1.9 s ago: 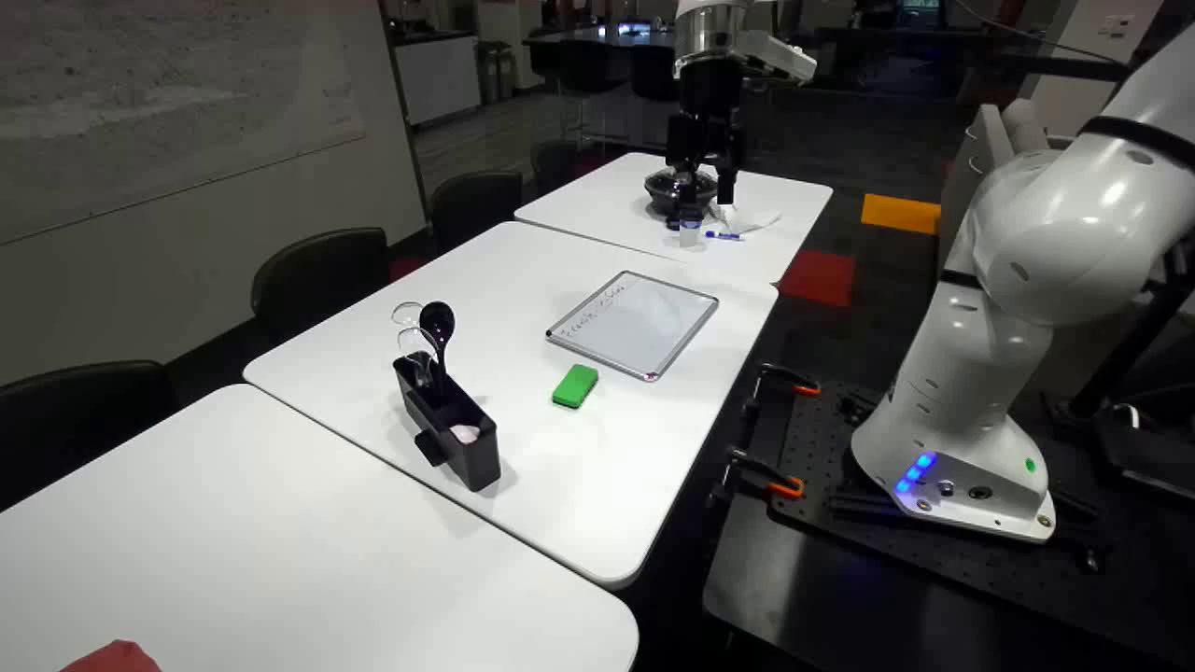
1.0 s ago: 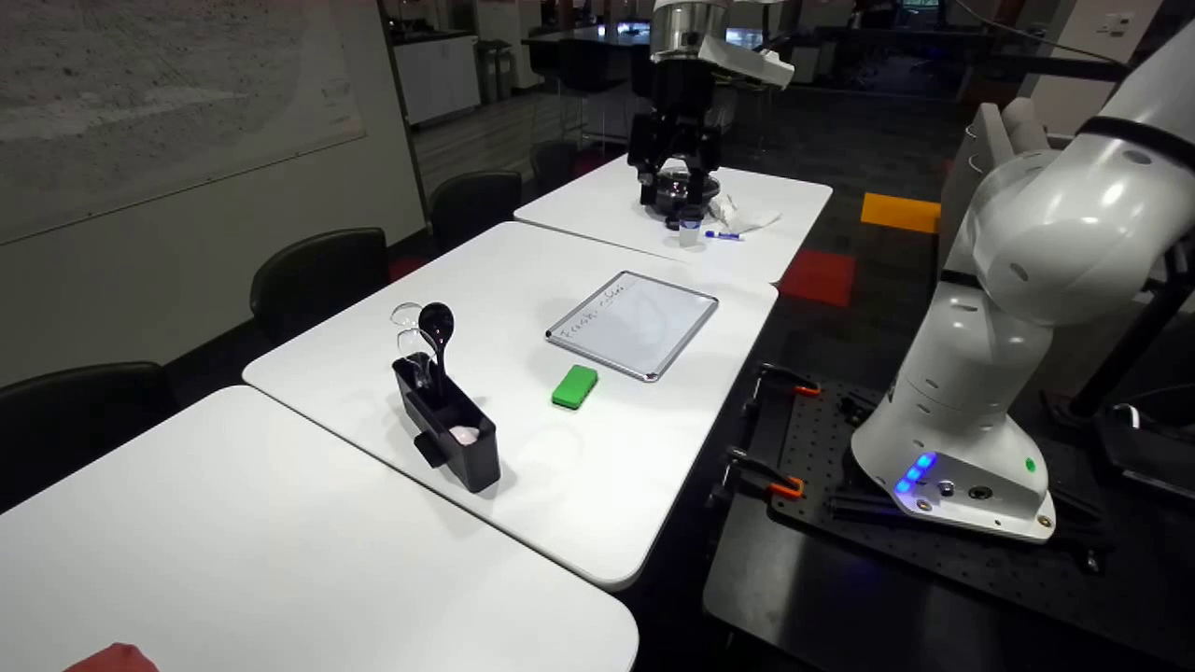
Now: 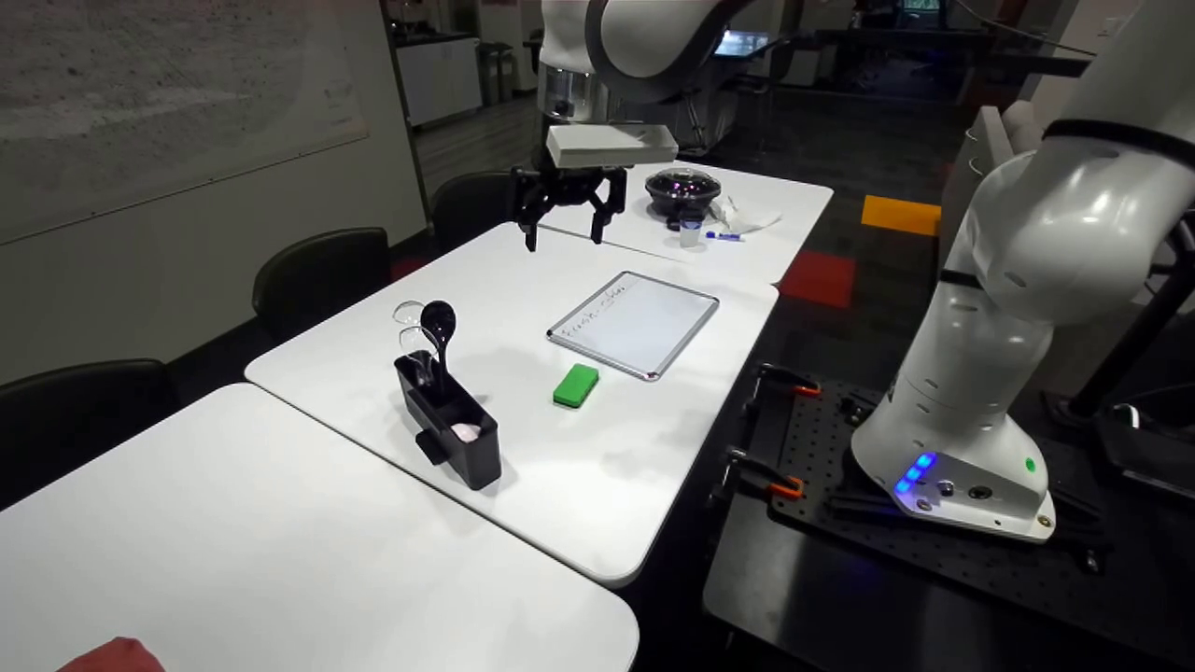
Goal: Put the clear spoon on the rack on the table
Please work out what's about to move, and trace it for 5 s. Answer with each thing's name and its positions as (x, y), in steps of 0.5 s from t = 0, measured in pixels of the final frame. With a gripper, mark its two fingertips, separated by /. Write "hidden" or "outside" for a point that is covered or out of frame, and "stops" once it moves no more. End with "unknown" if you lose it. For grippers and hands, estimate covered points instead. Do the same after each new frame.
gripper: (591, 241)/(531, 247) (549, 281)/(485, 290) (503, 309)/(439, 316) (475, 338)/(413, 345) (472, 340)/(411, 347) (464, 343)/(406, 343) (459, 352)/(403, 352) (457, 345)/(402, 351) (460, 356)/(408, 364) (455, 362)/(405, 369) (450, 365)/(408, 370)

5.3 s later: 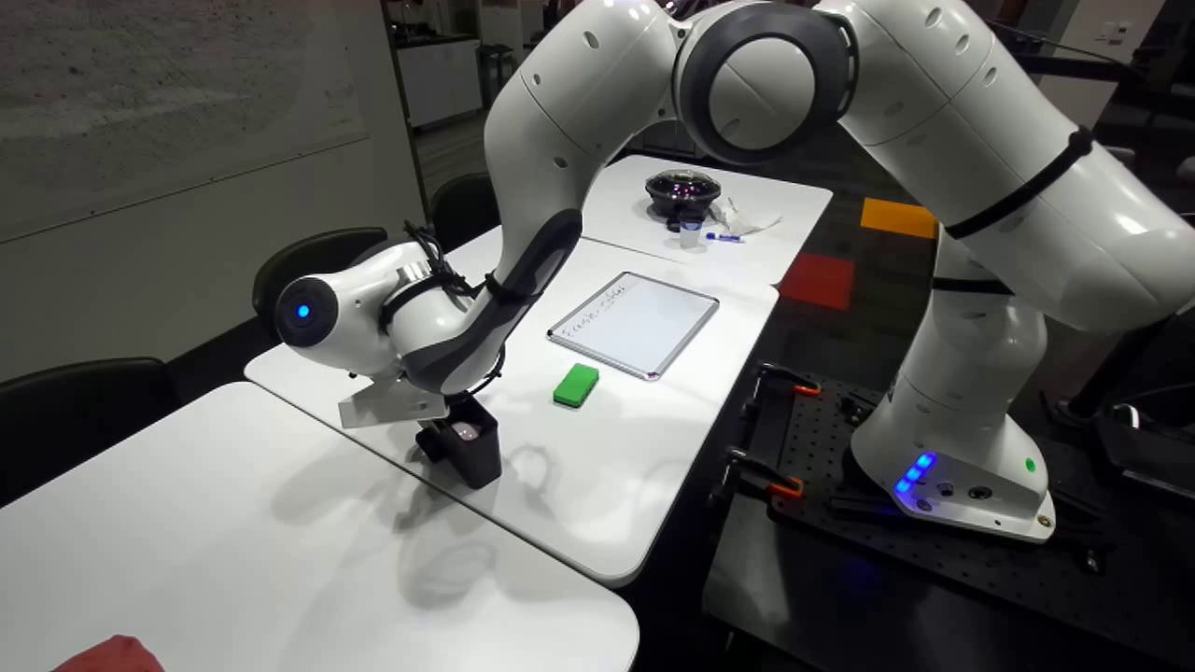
clear plastic spoon: hidden hidden hidden hidden hidden (475, 268) (503, 289) (532, 310) (544, 333) (549, 357) (553, 380)
gripper: (441, 367)/(419, 370) (432, 369)/(424, 370) (414, 362)/(405, 363) (402, 304)/(392, 305) (433, 239)/(423, 239) (484, 219)/(475, 216) (529, 262)/(521, 261) (540, 289)/(533, 288) (538, 304)/(530, 304) (530, 342)/(523, 343) (541, 359)/(535, 360)

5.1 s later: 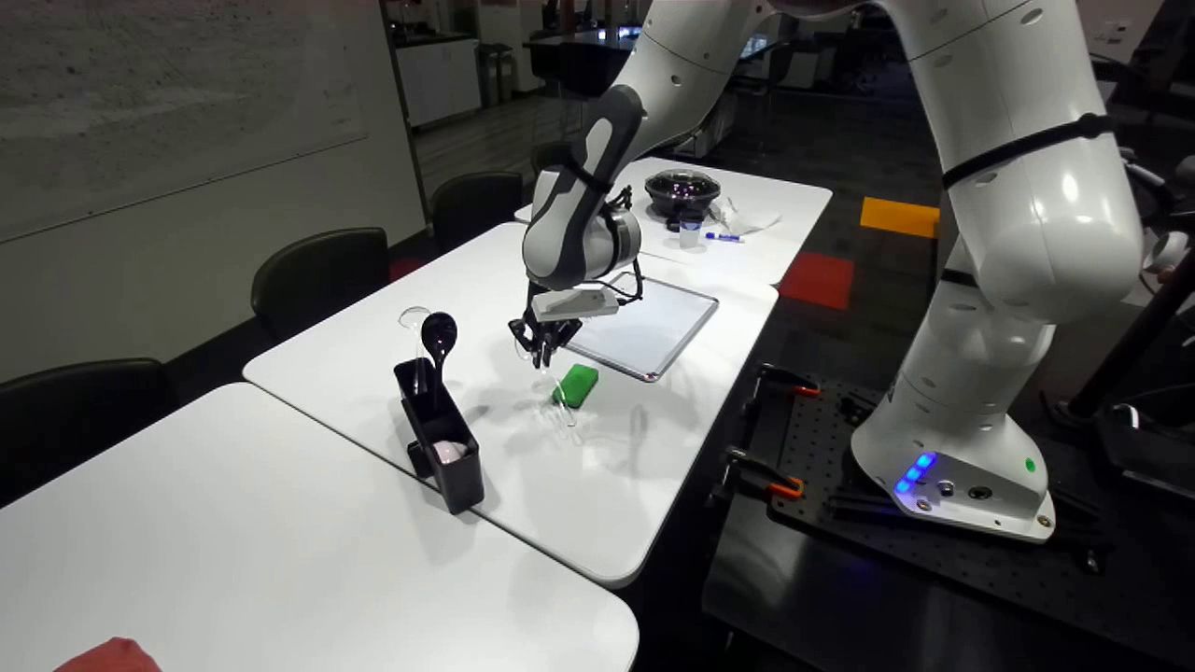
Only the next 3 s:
clear plastic spoon: (555, 386) (541, 395) (528, 404) stops
gripper: (545, 364)/(538, 365) (536, 376)/(530, 378) (520, 385)/(514, 386) (523, 396)/(516, 398) (531, 393)/(509, 400) (529, 341)/(482, 356) (538, 269)/(486, 285)

